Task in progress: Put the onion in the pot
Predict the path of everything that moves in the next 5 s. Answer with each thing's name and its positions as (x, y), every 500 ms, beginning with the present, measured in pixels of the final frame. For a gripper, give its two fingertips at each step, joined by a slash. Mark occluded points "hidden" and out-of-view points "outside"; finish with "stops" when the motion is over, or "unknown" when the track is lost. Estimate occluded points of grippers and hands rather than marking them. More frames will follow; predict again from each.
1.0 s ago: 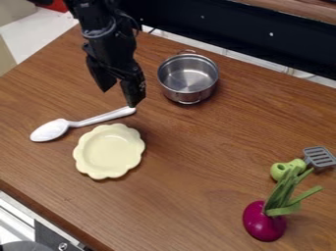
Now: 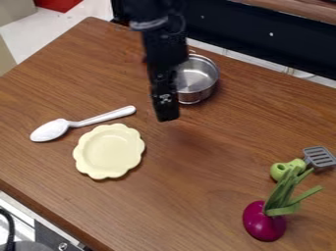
purple toy onion with green leaves: (273, 209) (273, 209) (273, 209) (273, 209) (275, 210) (258, 193) (222, 148) (193, 89) (183, 53) (185, 55) (187, 61)
black robot gripper: (168, 118)/(166, 100) (206, 159)/(214, 138) (243, 200)/(262, 177) (258, 212)/(279, 194) (260, 212)/(274, 201) (244, 195)/(255, 186) (210, 150)/(219, 141) (183, 92)/(190, 85) (178, 56)/(178, 50) (182, 58)/(177, 53) (184, 64)/(178, 58)

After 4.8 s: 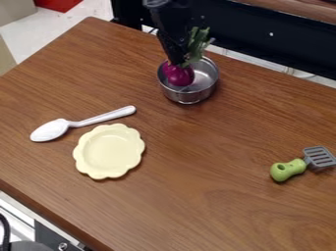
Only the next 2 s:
purple toy onion with green leaves: (184, 62) (189, 61) (190, 66) stops
black robot gripper: (182, 65)/(176, 59) (187, 64)/(179, 57) (192, 67)/(171, 51) (186, 63)/(164, 47) (168, 78)/(149, 60)

